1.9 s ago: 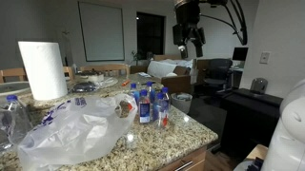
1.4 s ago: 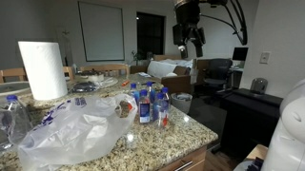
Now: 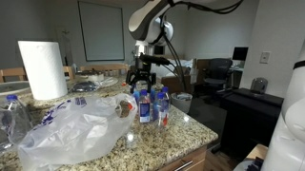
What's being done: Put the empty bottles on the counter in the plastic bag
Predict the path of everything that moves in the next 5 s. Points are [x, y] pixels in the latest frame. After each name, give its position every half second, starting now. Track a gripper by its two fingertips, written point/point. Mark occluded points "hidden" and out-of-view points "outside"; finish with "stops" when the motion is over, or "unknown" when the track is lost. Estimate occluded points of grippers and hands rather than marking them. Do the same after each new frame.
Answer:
small clear bottle with blue cap: [144, 107] [144, 107] [144, 107] [143, 106] [139, 100] [127, 96] [106, 109] [88, 119] [87, 121] [93, 124] [97, 124]
small clear bottle with blue cap: [161, 111] [161, 111] [161, 111] [161, 111] [161, 111] [161, 111] [157, 110] [151, 112] [134, 129] stops
white plastic bag: [77, 132] [77, 132] [77, 132] [77, 132] [77, 132] [77, 132] [77, 132] [65, 134] [63, 134] [62, 133] [64, 135]
gripper: [148, 93]/[133, 94] [150, 90]/[134, 90] [153, 93]/[138, 95] [147, 96]/[141, 97] [147, 95]/[141, 95] [136, 85]/[130, 83] [114, 105]/[109, 102] [95, 115]/[90, 110] [93, 115]/[88, 108] [94, 114]/[85, 99] [110, 103]/[101, 91]

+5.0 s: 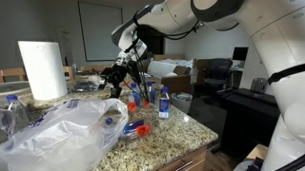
small clear bottle with blue cap: [164, 103] [168, 104] [173, 108] [178, 111] [181, 114] stops
gripper: [110, 103]/[101, 91] [143, 101]/[136, 93] [144, 109]/[138, 110] [137, 110]/[132, 118] [137, 110]/[133, 119] [131, 108]/[130, 118] [119, 112]/[122, 122] [115, 123]/[120, 133] [110, 128]/[115, 138] [107, 125]/[108, 135] [109, 126]/[110, 136]

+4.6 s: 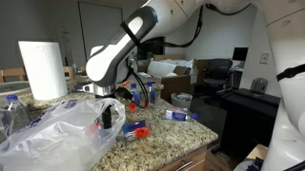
small clear bottle with blue cap: [132, 131] [133, 132] [133, 133] [132, 127] [131, 122] [126, 119] [116, 120] [104, 123] [97, 125] [93, 127] [88, 129]
white plastic bag: [62, 135] [63, 136] [63, 136] [62, 135] [62, 135] [60, 133] [59, 132] [56, 131] [56, 132] [58, 134] [59, 136]
gripper: [107, 126]/[108, 135] [110, 127]/[111, 136] [112, 127]/[114, 136] [115, 131]/[117, 135] [114, 119]/[114, 123] [108, 111]/[105, 113] [108, 110]/[101, 111] [110, 105]/[103, 105] [112, 106]/[104, 105] [114, 106]/[106, 106] [110, 111]/[103, 109]

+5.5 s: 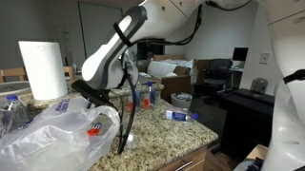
small clear bottle with blue cap: [92, 129] [90, 129] [86, 132] [84, 138] [102, 141] stops
small clear bottle with blue cap: [75, 133] [70, 134] [68, 136] [68, 141] [73, 145] stops
white plastic bag: [58, 135] [56, 134] [56, 133] [64, 136] [70, 138] stops
gripper: [94, 118]/[87, 114] [93, 107]/[86, 98] [93, 111]/[82, 97] [110, 103]/[97, 91] [131, 95]/[117, 85] [136, 86]/[120, 77] [144, 83]/[128, 77] [143, 82]/[129, 80] [138, 85]/[128, 85] [134, 86]/[129, 85] [134, 83]/[129, 83]

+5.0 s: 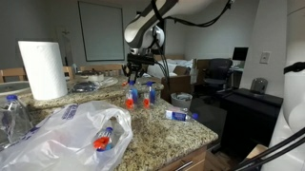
small clear bottle with blue cap: [102, 141] [102, 141] [102, 141] [102, 141] [101, 141] [100, 141] [98, 139] [93, 136] [93, 135] stops
small clear bottle with blue cap: [73, 145] [73, 145] [73, 145] [73, 145] [73, 143] [73, 139] [69, 138] [55, 138] stops
small clear bottle with blue cap: [132, 95] [129, 89] [131, 86] [116, 96] [105, 106] [79, 101] [69, 108] [57, 102] [54, 109] [59, 116] [61, 120]
white plastic bag: [70, 138] [70, 138] [70, 138] [70, 138] [69, 137] [66, 134] [63, 135] [58, 133] [59, 134] [61, 135] [63, 135]
gripper: [134, 83]/[129, 83] [135, 75]/[130, 73] [143, 74]/[138, 70] [134, 83]/[128, 78] [126, 94]/[121, 88] [100, 96]/[96, 89] [87, 108]/[83, 102] [77, 97]/[73, 91] [78, 113]/[69, 100] [99, 102]/[86, 88] [134, 79]/[120, 69]

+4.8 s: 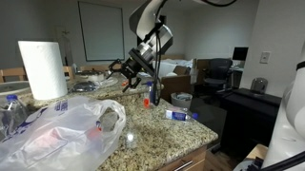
small clear bottle with blue cap: [149, 95] [149, 95] [149, 95] [149, 95] [149, 95] [149, 95] [148, 94] [145, 90] [129, 85] [104, 95] [92, 106]
gripper: [123, 92]/[108, 80] [143, 67]/[131, 57] [154, 78]/[140, 73] [155, 80]/[141, 77] [155, 81]/[142, 79] [155, 85]/[144, 83] [152, 86]/[147, 85] [151, 81]/[146, 80] [143, 74]/[138, 70] [118, 87]/[114, 82] [114, 103]/[110, 98]

